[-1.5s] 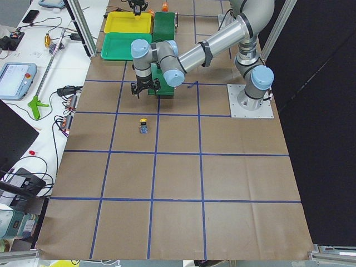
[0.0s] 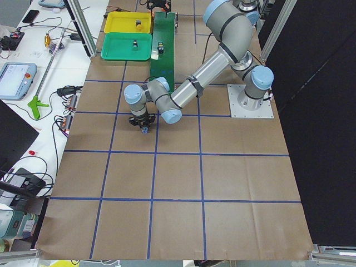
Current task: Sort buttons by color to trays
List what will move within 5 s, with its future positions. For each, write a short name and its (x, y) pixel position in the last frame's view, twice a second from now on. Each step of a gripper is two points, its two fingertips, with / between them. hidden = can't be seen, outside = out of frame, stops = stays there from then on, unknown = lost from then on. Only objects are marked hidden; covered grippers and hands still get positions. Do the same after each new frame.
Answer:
yellow push button with blue base: (144, 127) (149, 106) (154, 86) (157, 75) (160, 71) (162, 66) (162, 61) (163, 55) (163, 49) (163, 45) (163, 40)
green push button: (161, 48) hidden hidden hidden hidden hidden hidden hidden (127, 44) stops
robot's left gripper: (142, 127)/(149, 125) (142, 107)/(148, 106) (152, 80)/(158, 79) (157, 78)/(166, 76) (156, 74)/(168, 67) (164, 60)/(170, 50) (171, 50)/(173, 39) (171, 46)/(171, 36) stops
robot's right gripper: (166, 19)/(153, 17) (172, 33)/(159, 33) (172, 36)/(160, 37) (169, 33)/(158, 34) (165, 31)/(159, 31) (160, 22)/(156, 22) (145, 20)/(141, 19) (132, 35)/(127, 33) (135, 35)/(123, 32) (156, 18)/(143, 18) (167, 25)/(154, 26)

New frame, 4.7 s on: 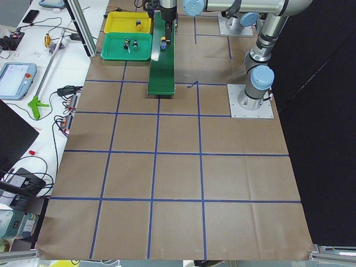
yellow push button with blue base: (163, 43) (163, 38) (163, 34) (162, 28) (159, 20) (147, 14) (135, 12) (133, 18) (130, 24) stops
robot's right gripper: (164, 17)/(151, 18) (168, 30)/(155, 31) (170, 35)/(158, 34) (169, 32)/(160, 31) (164, 24)/(160, 24) (151, 12)/(146, 11) (135, 15)/(130, 14) (132, 22)/(126, 21) (142, 14)/(131, 10) (153, 0)/outside outside

